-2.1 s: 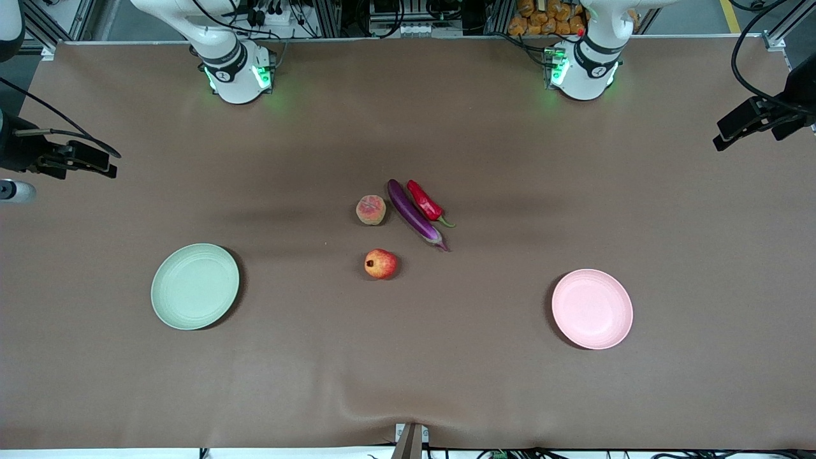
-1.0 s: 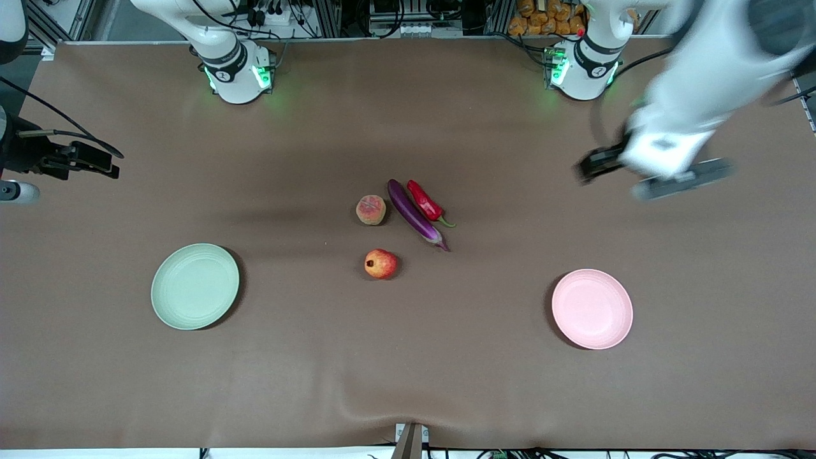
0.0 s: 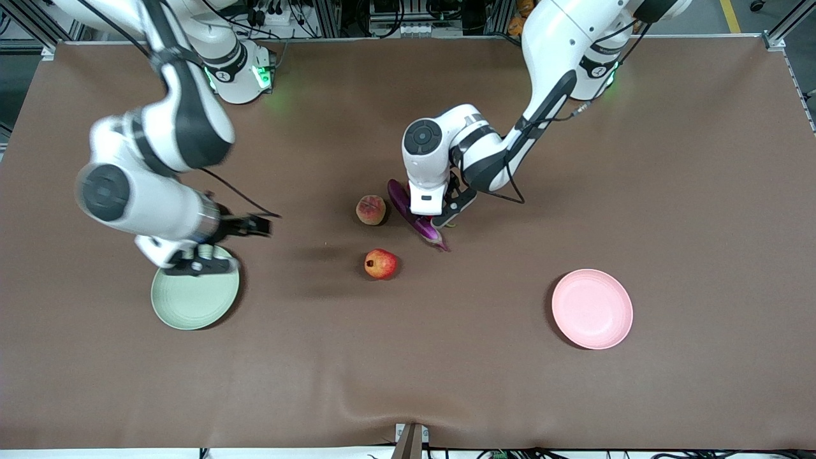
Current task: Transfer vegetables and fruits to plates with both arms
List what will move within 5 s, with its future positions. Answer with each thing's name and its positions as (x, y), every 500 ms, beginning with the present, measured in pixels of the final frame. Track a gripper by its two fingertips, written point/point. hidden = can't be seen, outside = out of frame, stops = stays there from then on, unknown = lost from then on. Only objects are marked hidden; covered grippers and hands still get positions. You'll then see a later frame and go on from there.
red chili pepper: (426, 201) (427, 201) (428, 201) (429, 200) (437, 202) (520, 238) (604, 278) (604, 302) (610, 308) stops
red pomegranate: (380, 264) (380, 264) (380, 264) (380, 264) (380, 264) (381, 263) (383, 261) (380, 261) (353, 263) (293, 267) (233, 271)
robot's left gripper: (422, 217)/(446, 197) (420, 219)/(442, 201) (419, 214)/(440, 196) (421, 206)/(439, 191) (427, 206)/(436, 198) (518, 243)/(529, 234) (614, 293)/(626, 286) (606, 314)/(617, 308) (609, 318)/(625, 309) (569, 308)/(600, 291) (445, 248)/(468, 222)
robot's right gripper: (227, 234)/(266, 232) (293, 250)/(327, 257) (319, 256)/(352, 265) (335, 258)/(367, 267) (350, 263)/(381, 275) (366, 257)/(390, 275) (376, 251)/(397, 272) (381, 249)/(400, 266) (349, 256)/(370, 274) (296, 265)/(319, 281) (231, 268)/(259, 278)

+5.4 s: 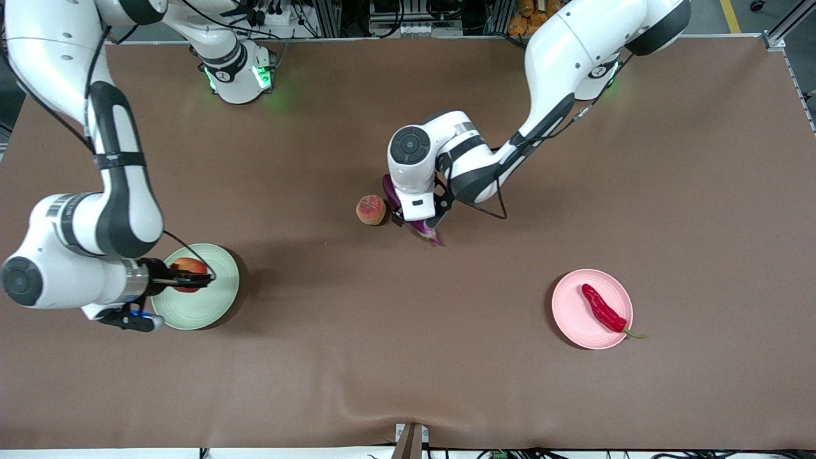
purple eggplant: (411, 209) (411, 209) (413, 215) (485, 247) (565, 278) (586, 305) (582, 311) stops
red pomegranate: (189, 274) (166, 281) (171, 291) (186, 298) hidden (219, 277) stops
pink-yellow peach: (371, 209) (371, 209) (371, 209) (371, 209) (371, 209) (371, 209) (371, 209) (371, 209) (370, 209) (359, 214) (268, 239)
robot's left gripper: (405, 219)/(424, 192) (403, 227)/(420, 203) (416, 230)/(423, 220) (487, 267)/(495, 256) (581, 304)/(591, 295) (589, 329)/(599, 321) (582, 331)/(591, 323) (588, 333)/(604, 321) (602, 336)/(635, 319) (642, 303)/(683, 287) (708, 222)/(752, 208)
robot's right gripper: (178, 273)/(207, 278) (153, 282)/(184, 283) (157, 291)/(188, 290) (165, 295)/(200, 292) (249, 266)/(281, 269) (327, 226)/(359, 234) (351, 213)/(382, 223) (359, 206)/(388, 218) (356, 201)/(384, 213) (354, 208)/(376, 218) (254, 234)/(277, 246)

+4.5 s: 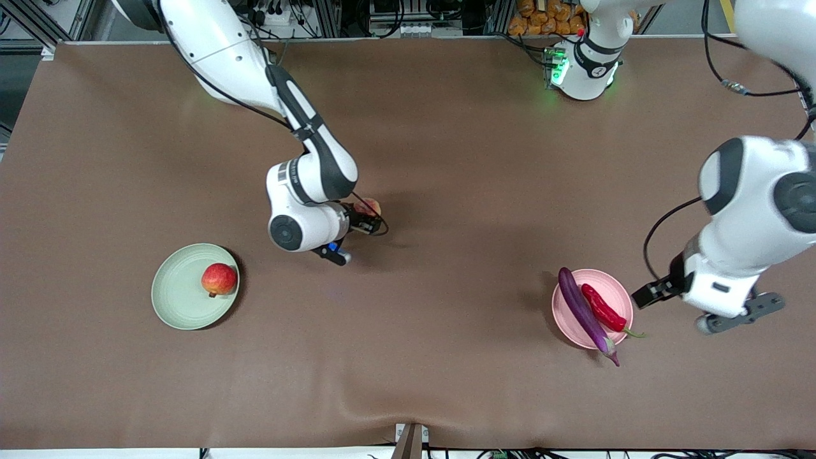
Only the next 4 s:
pink-yellow peach: (366, 212) (274, 239) (194, 250) (179, 271) (166, 290) stops
robot's left gripper: (639, 307)/(679, 291) (703, 228)/(747, 215) (725, 168)/(777, 154) (735, 155)/(789, 142) (720, 144)/(777, 132) (715, 133)/(771, 122) (713, 132)/(769, 121) (710, 137)/(765, 126) (707, 138)/(762, 129)
robot's right gripper: (356, 206)/(378, 216) (261, 233)/(284, 244) (177, 248)/(202, 253) (152, 276)/(179, 275) (142, 289)/(175, 286) (91, 248)/(134, 243) (60, 160)/(106, 159) stops

